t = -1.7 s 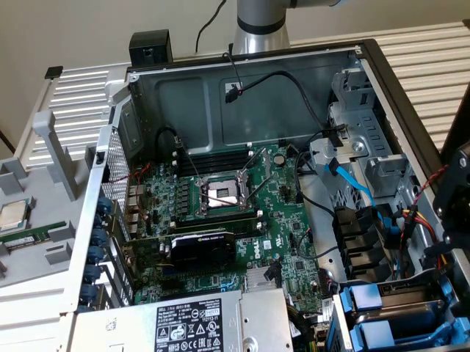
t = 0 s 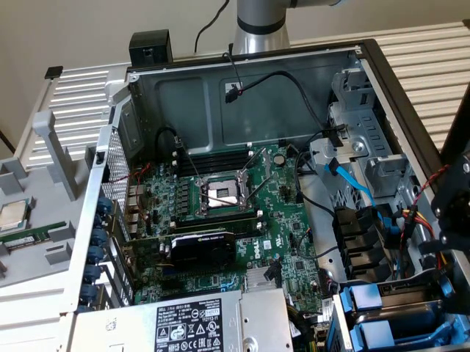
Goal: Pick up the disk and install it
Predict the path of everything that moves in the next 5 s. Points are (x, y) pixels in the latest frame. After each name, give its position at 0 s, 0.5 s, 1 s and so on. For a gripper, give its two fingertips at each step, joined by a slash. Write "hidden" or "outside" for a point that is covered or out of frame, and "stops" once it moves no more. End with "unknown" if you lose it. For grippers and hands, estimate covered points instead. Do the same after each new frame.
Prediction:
black robot gripper: (419, 248)/(441, 293) (419, 250)/(442, 301) (419, 252)/(442, 308) (416, 252)/(439, 308) (415, 250)/(439, 306) (416, 249)/(440, 305) (419, 247)/(441, 303) (418, 252)/(437, 300) (417, 256)/(433, 297) (414, 256)/(429, 296) (414, 257)/(428, 295)

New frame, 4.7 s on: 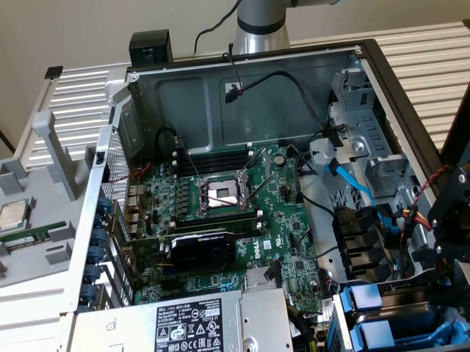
black robot gripper: (413, 256)/(428, 296) (414, 257)/(428, 295) (416, 259)/(428, 293) (417, 260)/(428, 292) (419, 261)/(427, 290) stops

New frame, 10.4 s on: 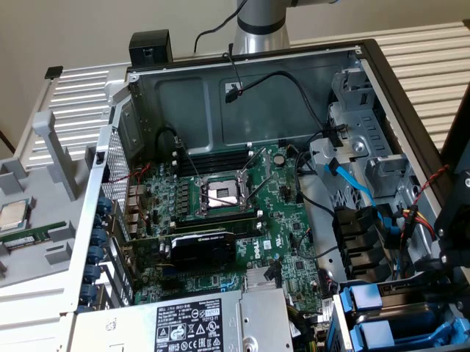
multicolored power cable: (425, 237) (426, 236) (426, 236) (427, 236) (427, 235) (428, 233) (429, 231) (428, 230) (426, 229) (424, 228) (422, 228)
black robot gripper: (415, 265)/(424, 292) (415, 267)/(423, 289) (416, 269)/(423, 286) (417, 271)/(422, 284) (417, 272)/(422, 281) (418, 267)/(422, 278) (420, 261)/(423, 276) (418, 261)/(422, 275) (416, 260)/(420, 275) (414, 260)/(419, 276) (411, 260)/(416, 276)

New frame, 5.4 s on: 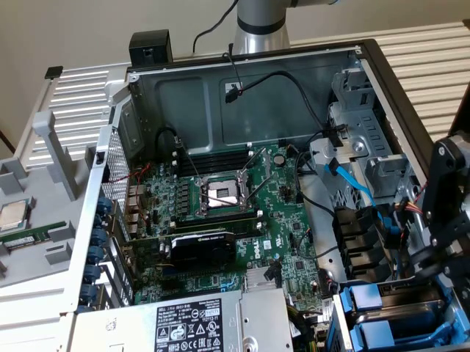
multicolored power cable: (420, 228) (418, 228) (416, 228) (414, 228) (413, 228) stops
black robot gripper: (410, 259)/(416, 275) (408, 257)/(415, 273) (407, 255)/(414, 272) (406, 254)/(413, 270) (405, 253)/(412, 269) stops

